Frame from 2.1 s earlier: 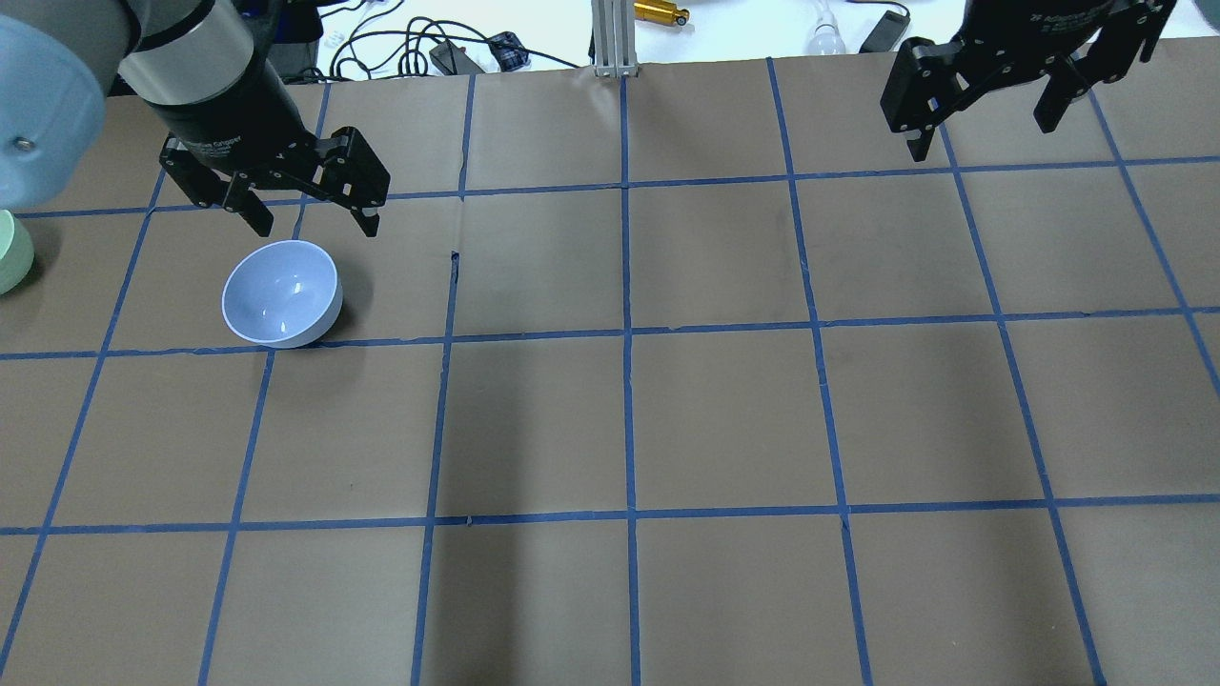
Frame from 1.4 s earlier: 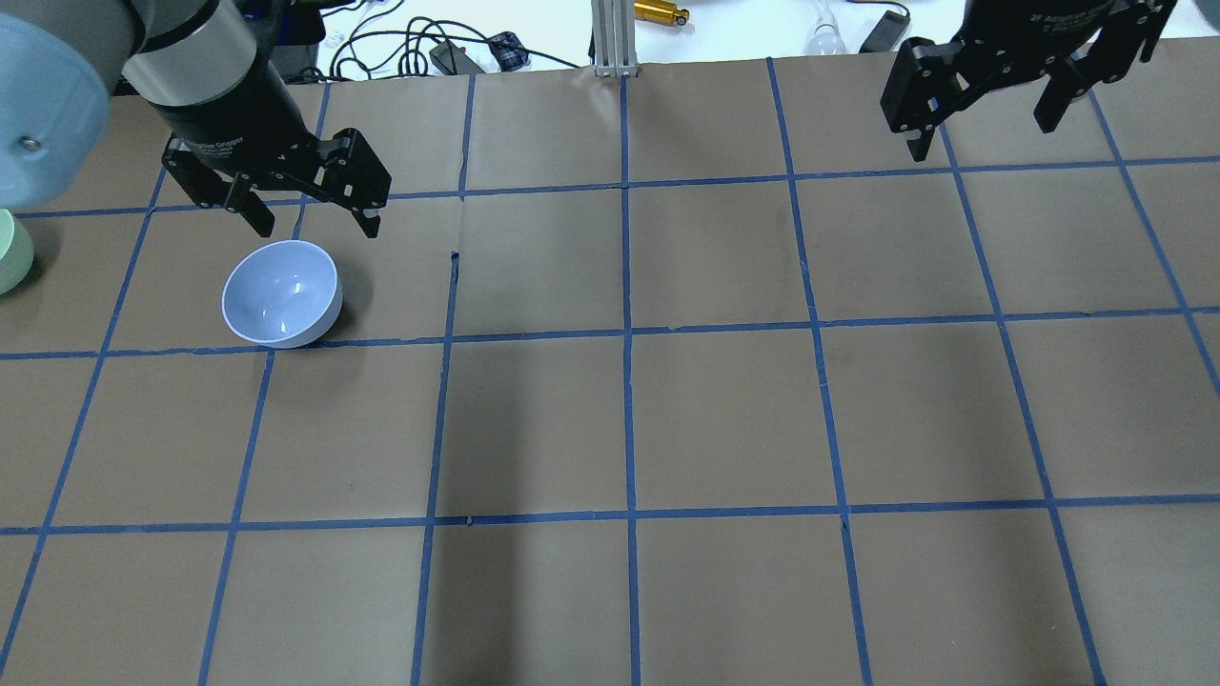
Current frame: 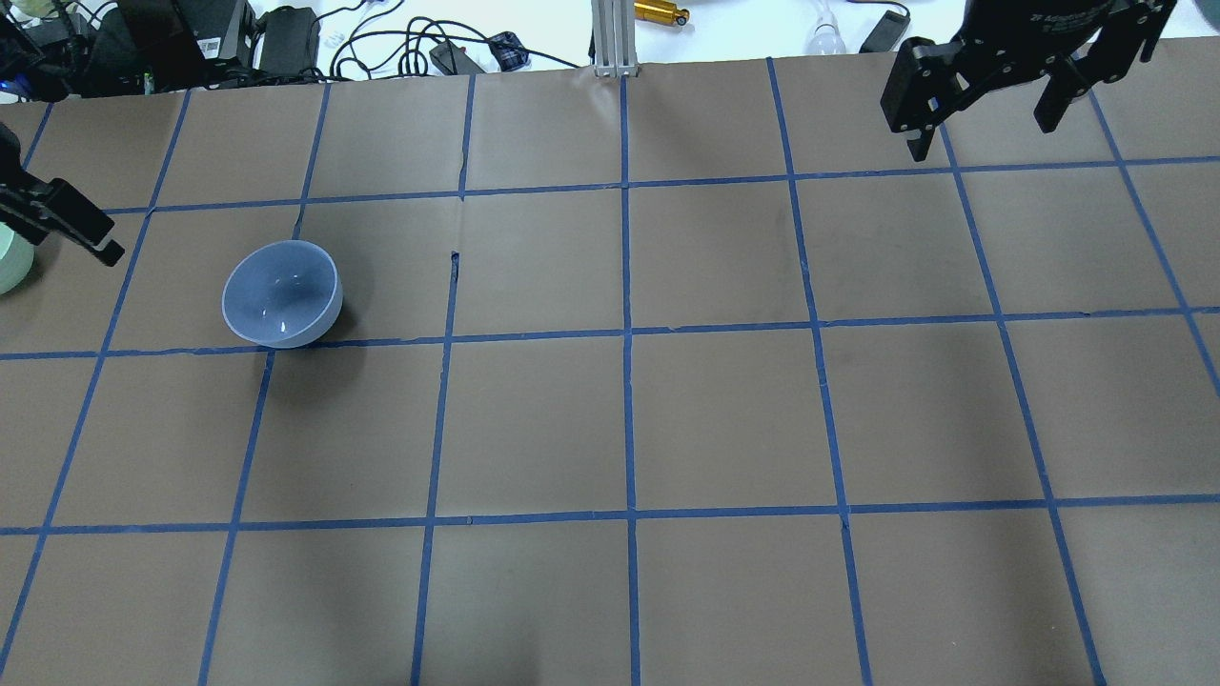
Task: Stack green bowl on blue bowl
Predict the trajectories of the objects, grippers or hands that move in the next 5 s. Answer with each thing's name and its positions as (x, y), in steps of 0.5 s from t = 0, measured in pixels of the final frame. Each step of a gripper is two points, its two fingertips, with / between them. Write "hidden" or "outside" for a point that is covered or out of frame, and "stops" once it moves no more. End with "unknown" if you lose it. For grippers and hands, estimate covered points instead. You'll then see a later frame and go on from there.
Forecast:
robot's left gripper: (46, 240)/(115, 259) outside outside outside outside outside outside outside outside outside outside

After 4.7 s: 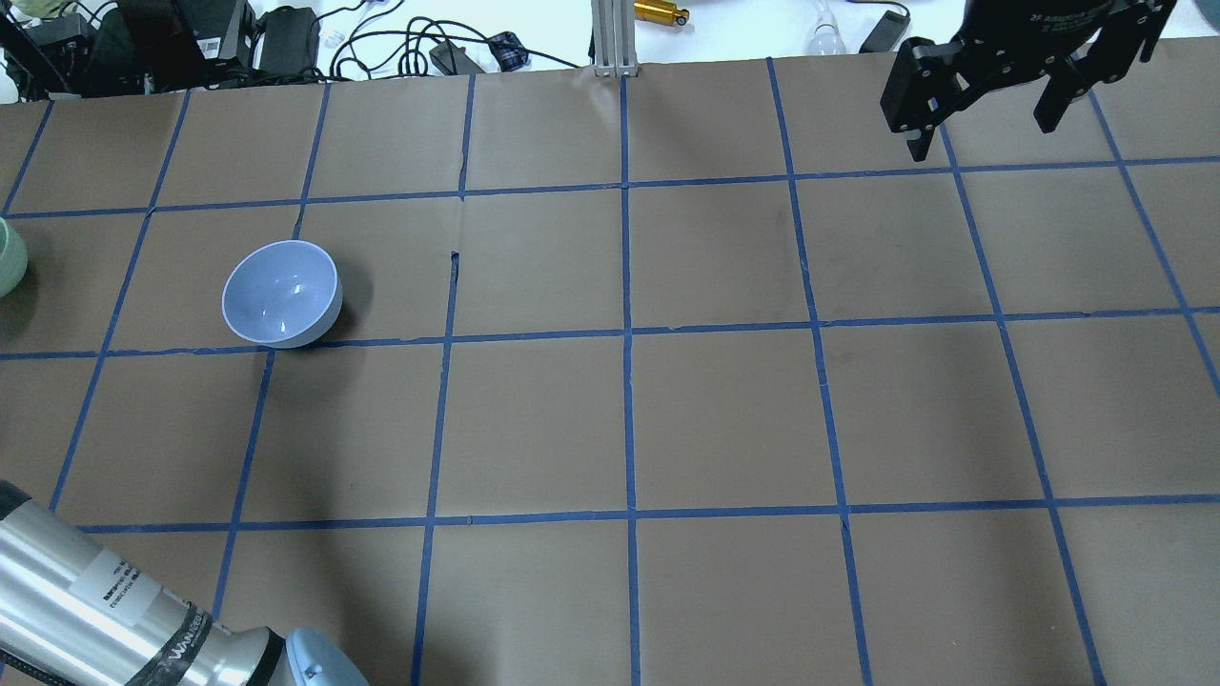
green bowl: (0, 257) (1, 252) (5, 237) (45, 214) (131, 222) (234, 250) (262, 261) (277, 281) stops
robot's left gripper: outside outside outside (6, 251)/(5, 254) (106, 275)/(105, 279) (216, 308)/(215, 312) (250, 319)/(249, 323) (253, 321)/(251, 327) (251, 279)/(247, 333) (296, 252)/(319, 315) (300, 220)/(357, 262)

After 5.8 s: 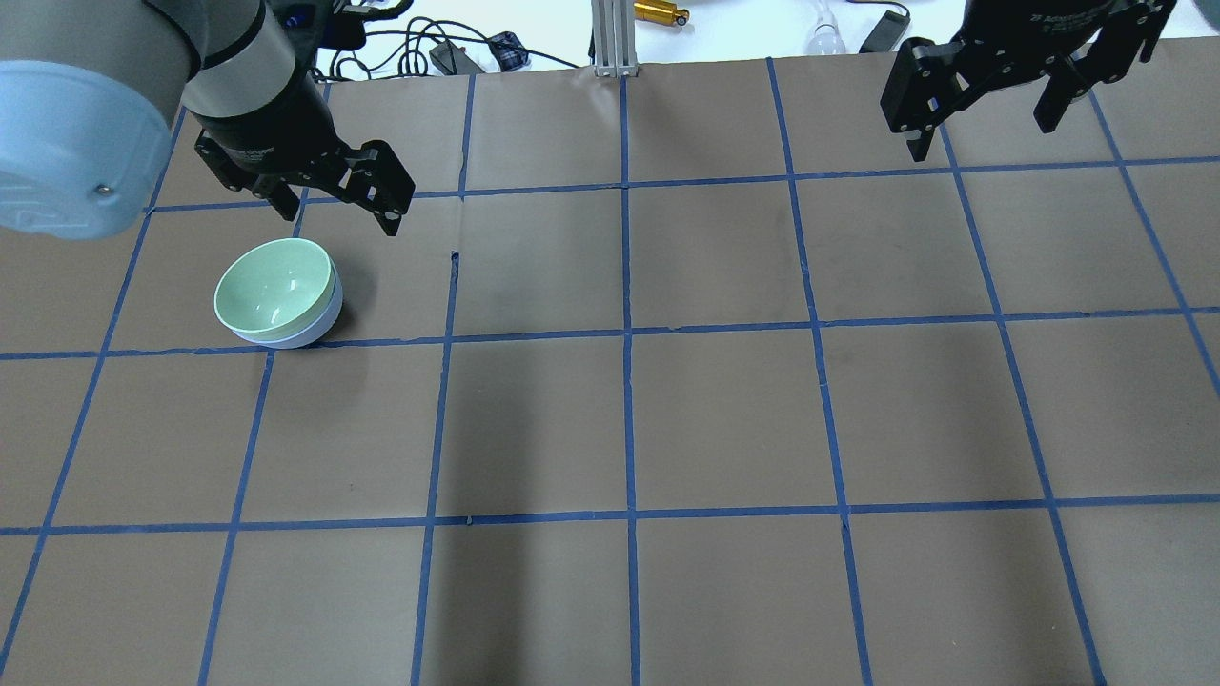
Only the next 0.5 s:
robot's left gripper: (298, 213)/(391, 226) (257, 224)/(354, 223)

